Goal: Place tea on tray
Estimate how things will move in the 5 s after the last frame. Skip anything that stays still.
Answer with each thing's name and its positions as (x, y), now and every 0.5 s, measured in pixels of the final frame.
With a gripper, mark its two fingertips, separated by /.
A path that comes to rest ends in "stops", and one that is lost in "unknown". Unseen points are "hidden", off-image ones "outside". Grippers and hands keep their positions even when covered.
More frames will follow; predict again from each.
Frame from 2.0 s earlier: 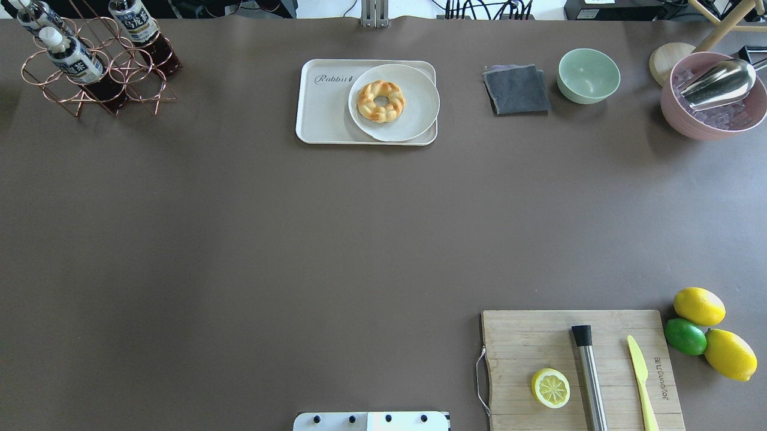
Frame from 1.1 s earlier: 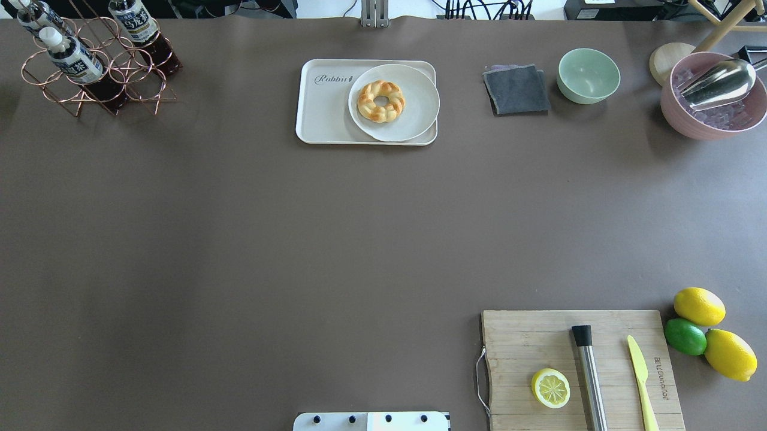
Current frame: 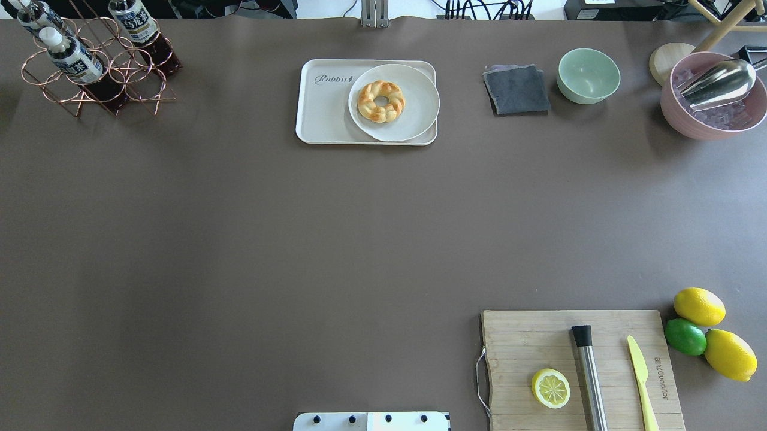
tea bottle with white cap: (86, 72) (86, 72) (86, 72) (86, 72) (86, 71) (86, 70) (86, 69) (85, 68) (84, 67) (81, 64) (65, 42)
robot's left gripper: outside outside/(3, 98) (10, 53)/(55, 65) (29, 39)/(71, 47) (36, 41)/(70, 47) (47, 41)/(67, 45) (43, 36)/(72, 41) (42, 29)/(72, 34) (45, 30)/(68, 34) (42, 20)/(59, 22) outside

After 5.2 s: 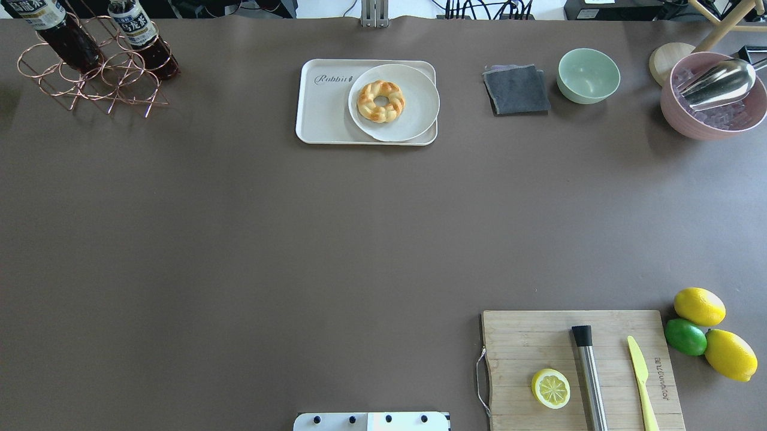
tea bottle with white cap: (55, 28) (144, 67) (229, 110) (289, 171) (348, 233) (355, 245) (361, 256) stops
robot's left gripper: outside outside (205, 66)/(226, 64) (312, 161)/(333, 159) (344, 216)/(366, 215) (345, 227)/(366, 226) (345, 228)/(366, 227) (327, 228)/(385, 227) (281, 203)/(341, 205) (158, 151)/(218, 161) (20, 124)/(74, 139)
robot's right gripper: outside outside outside outside outside outside outside outside (725, 120)/(763, 117) (620, 111)/(659, 115) (502, 135)/(547, 145)

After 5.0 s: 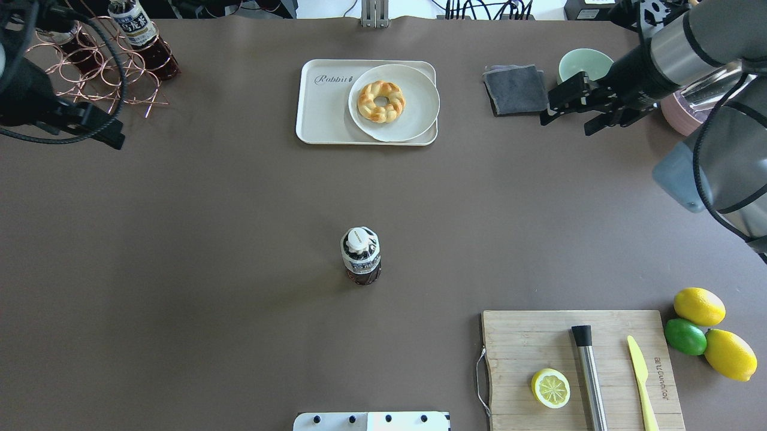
tea bottle with white cap: (361, 256) (361, 256) (361, 256) (361, 256) (361, 256) (359, 244) (358, 234) hidden hidden (325, 75) (325, 75)
robot's left gripper: (31, 124)/(86, 139) outside/(22, 148) outside/(20, 149) outside/(21, 146) outside/(22, 146) outside/(20, 146) outside/(22, 145) outside/(19, 149) stops
robot's right gripper: (513, 131)/(557, 141) (409, 180)/(461, 187) (352, 230)/(409, 232) (343, 235)/(395, 236) (341, 236)/(388, 236) (348, 236)/(368, 235) (348, 173)/(369, 172) (311, 70)/(331, 70) (303, 44)/(321, 44) (309, 46)/(326, 47) (302, 44)/(331, 46)

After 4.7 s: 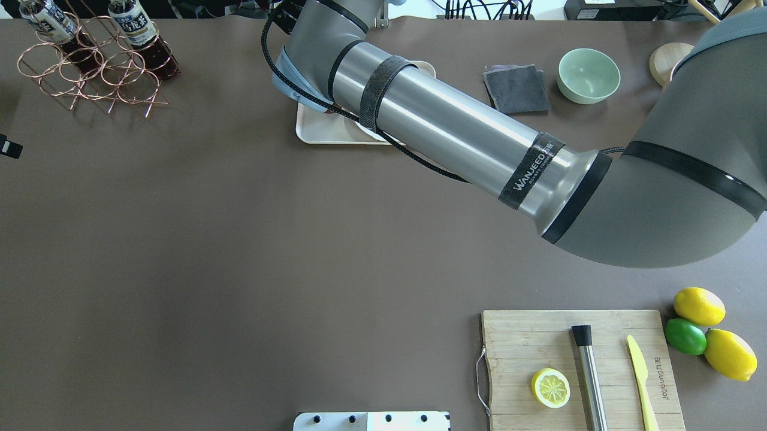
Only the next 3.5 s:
robot's left gripper: outside/(21, 151) outside/(18, 153) outside/(0, 159) outside outside outside outside outside
robot's right gripper: (309, 46)/(327, 47) (294, 39)/(337, 42) (367, 40)/(416, 39) (545, 69)/(588, 57) (719, 93)/(758, 75) outside outside outside

